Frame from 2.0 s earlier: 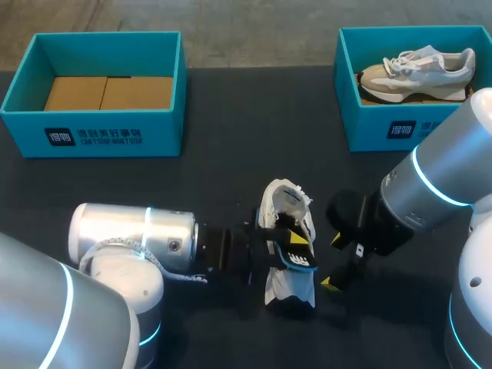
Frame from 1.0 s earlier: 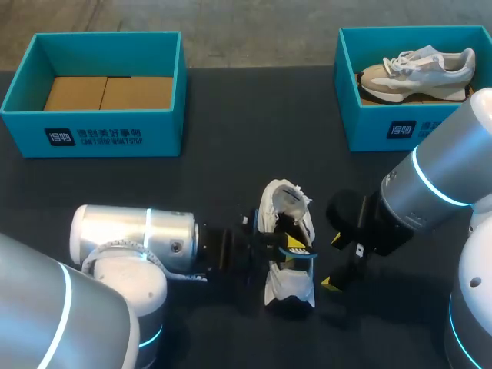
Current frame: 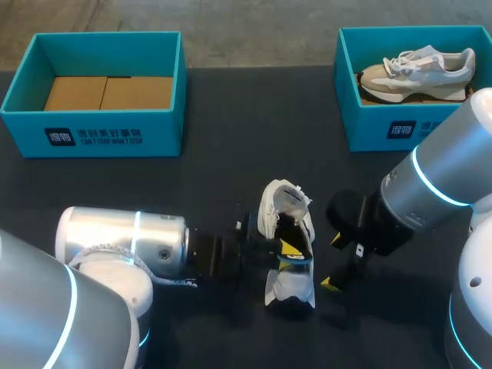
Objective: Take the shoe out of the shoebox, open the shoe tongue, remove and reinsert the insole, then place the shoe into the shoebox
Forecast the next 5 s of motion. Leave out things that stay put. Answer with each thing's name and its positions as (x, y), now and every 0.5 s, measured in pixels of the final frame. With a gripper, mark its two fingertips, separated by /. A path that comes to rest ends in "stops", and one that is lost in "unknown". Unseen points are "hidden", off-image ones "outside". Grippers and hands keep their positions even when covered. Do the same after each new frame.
robot's left gripper: (299, 254)/(298, 258) (298, 252)/(297, 254) (303, 245)/(300, 260) (301, 257)/(300, 259) (299, 251)/(299, 253) (300, 249)/(299, 256) (297, 252)/(296, 255) (304, 245)/(299, 266) (289, 245)/(284, 265) (266, 240)/(259, 259) (258, 224)/(248, 241)

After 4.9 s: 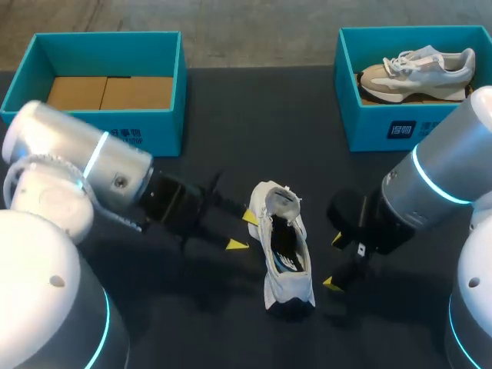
robot's left gripper: (257, 226)/(248, 243) (267, 225)/(253, 240) (271, 232)/(266, 236) (268, 234)/(268, 235) (268, 254)/(268, 254) (278, 262)/(277, 262) (280, 269)/(279, 269) (278, 275)/(277, 275) (289, 270)/(289, 271) (284, 269)/(284, 269) (291, 280)/(291, 280)
robot's right gripper: (329, 285)/(337, 249) (360, 266)/(361, 232) (395, 257)/(388, 220) (398, 259)/(391, 222) stops

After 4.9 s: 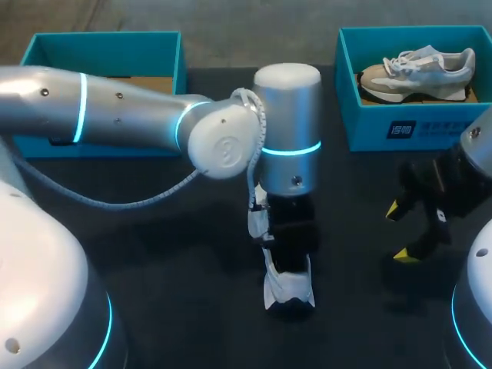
robot's left gripper: (291, 282)/(290, 282) (291, 269)/(290, 269) (283, 282)/(283, 282) (296, 274)/(295, 274) (281, 278)/(281, 278) (292, 273)/(291, 273) (281, 250)/(281, 250) (284, 245)/(283, 246) (289, 244)/(289, 245) (292, 244)/(278, 246) (302, 239)/(260, 245)

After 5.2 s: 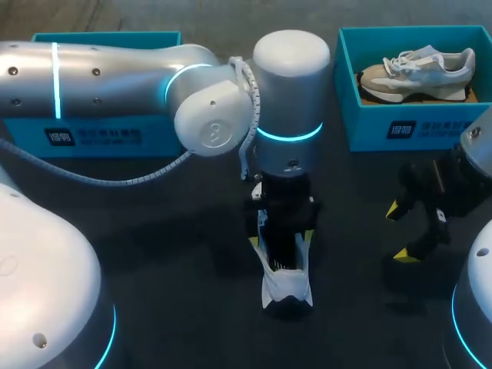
robot's left gripper: (301, 236)/(259, 243) (301, 223)/(259, 230) (295, 205)/(254, 213) (282, 170)/(241, 182) (277, 168)/(259, 173) (286, 188)/(273, 191) (285, 208)/(273, 210) (278, 225)/(268, 227) (278, 234)/(270, 235) (284, 211)/(269, 215) (288, 192)/(247, 209)

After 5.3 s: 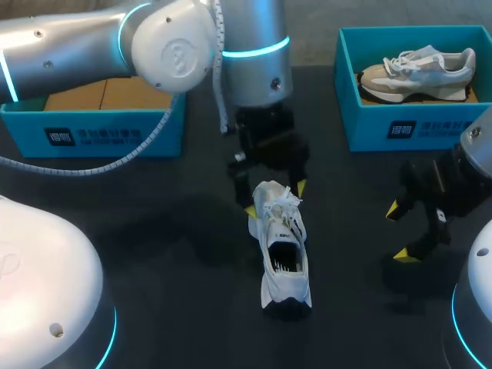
white and black sneaker: (280, 248) (280, 248) (280, 248) (280, 248) (280, 248) (279, 244) (278, 234) (276, 224) (259, 188) (239, 132) (231, 95)
robot's left gripper: (294, 196)/(256, 217) (293, 220)/(273, 251) (288, 235)/(289, 271) (290, 251)/(291, 286) (298, 271)/(298, 303) (295, 284)/(296, 310) (291, 294)/(293, 308) (290, 292)/(292, 298) (269, 245)/(269, 251) (237, 179)/(237, 184) (221, 132)/(221, 136)

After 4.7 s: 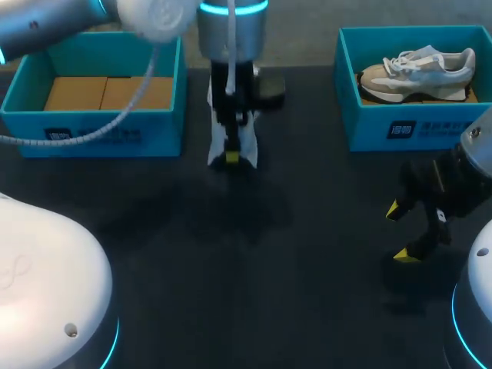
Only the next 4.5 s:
white and black sneaker: (234, 109) (229, 85) (198, 58) (168, 37) (143, 37) (119, 37) (102, 34) (86, 36) (78, 41) (72, 48)
robot's left gripper: (232, 157)/(232, 161) (224, 125)/(224, 129) (214, 113)/(214, 117) (164, 72)/(164, 76) (128, 67)/(128, 70) (82, 67)/(78, 70) (52, 63)/(47, 66) (27, 56)/(21, 59) outside outside

